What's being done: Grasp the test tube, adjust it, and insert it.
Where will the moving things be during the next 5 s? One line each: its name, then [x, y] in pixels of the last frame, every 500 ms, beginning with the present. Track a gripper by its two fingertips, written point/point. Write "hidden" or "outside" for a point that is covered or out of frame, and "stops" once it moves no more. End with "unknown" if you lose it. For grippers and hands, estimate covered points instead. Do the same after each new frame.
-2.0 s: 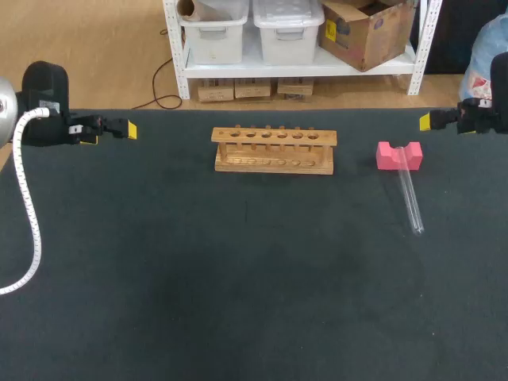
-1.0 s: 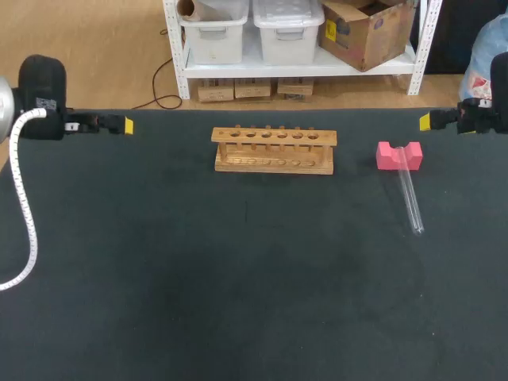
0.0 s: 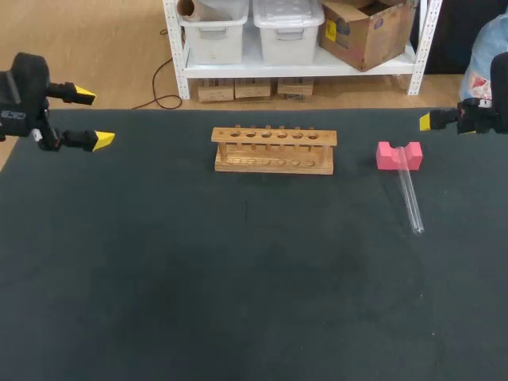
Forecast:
robot's left gripper: [93, 100]/[110, 136] [119, 97]/[127, 131] [134, 105]/[142, 137] stops
robot's right gripper: [423, 126]/[458, 129] [423, 126]/[458, 129] [423, 126]/[458, 129] [423, 126]/[458, 129] [411, 133]/[449, 129] [403, 151]/[445, 146] [399, 161]/[445, 154] [389, 169]/[435, 161] [383, 173]/[430, 168] [379, 174]/[425, 171] [385, 177]/[430, 175]

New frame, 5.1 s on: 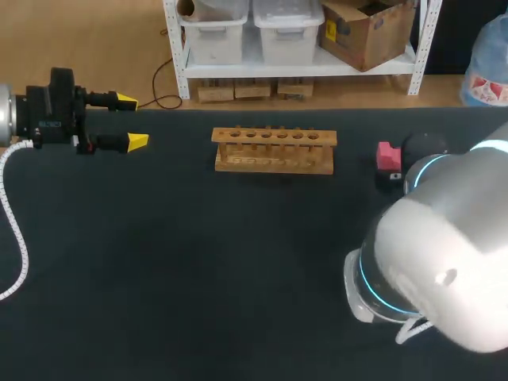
clear glass test tube: hidden hidden hidden hidden [410, 187] [404, 177] [388, 164] [354, 163] [311, 169] [293, 164] [289, 159]
robot's right gripper: [385, 178]/[431, 176] [397, 180]/[418, 178] [400, 180]/[416, 178] [402, 180]/[412, 178] [401, 177]/[411, 176] [400, 165]/[411, 165] [385, 150]/[396, 150] [330, 144]/[341, 145] [303, 155]/[314, 156] [288, 158]/[299, 159] [284, 155]/[295, 156]

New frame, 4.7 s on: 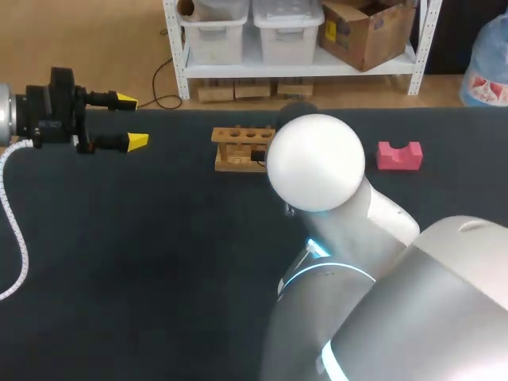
clear glass test tube: [289, 162] [289, 156] [289, 157] [288, 157] [288, 158] [288, 164] [285, 175] [286, 179] [291, 168] [294, 164] [295, 164]
robot's right gripper: [286, 157]/[297, 157] [283, 151]/[294, 151] [288, 144]/[298, 144] [284, 145]/[295, 145] [282, 156]/[293, 156] [281, 162]/[292, 162] [281, 168]/[291, 169] [281, 170]/[291, 171] [284, 159]/[294, 160] [291, 156]/[301, 156] [290, 159]/[300, 159]

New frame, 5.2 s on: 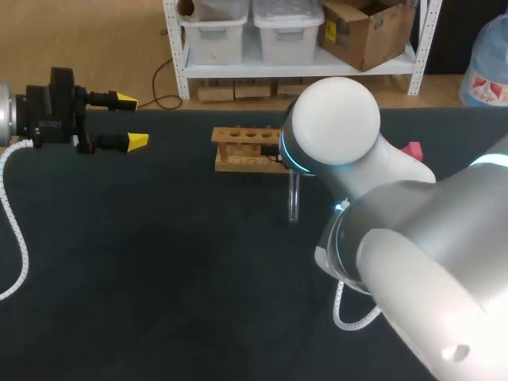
clear glass test tube: [296, 164] [298, 148] [299, 132] [301, 115] [305, 92] [306, 78] [307, 78] [307, 78] [307, 80] [307, 85] [306, 91]
robot's right gripper: [291, 159]/[301, 160] [290, 160]/[300, 161] [293, 140]/[303, 141] [295, 102]/[306, 103] [298, 80]/[309, 81] [304, 61]/[315, 61] [303, 58]/[314, 58] [303, 64]/[314, 64] [302, 66]/[312, 67] [302, 71]/[313, 71] [301, 77]/[311, 76]

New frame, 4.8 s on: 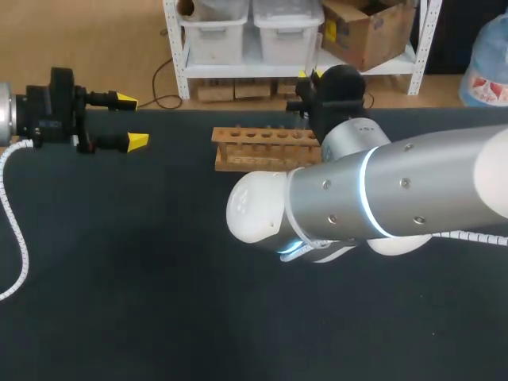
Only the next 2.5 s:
clear glass test tube: [307, 87] [304, 97] [302, 107] [299, 115] stops
robot's right gripper: [302, 73]/[312, 73] [300, 82]/[310, 82] [297, 96]/[307, 97] [294, 106]/[303, 106] [288, 108]/[310, 108] [279, 102]/[321, 100]

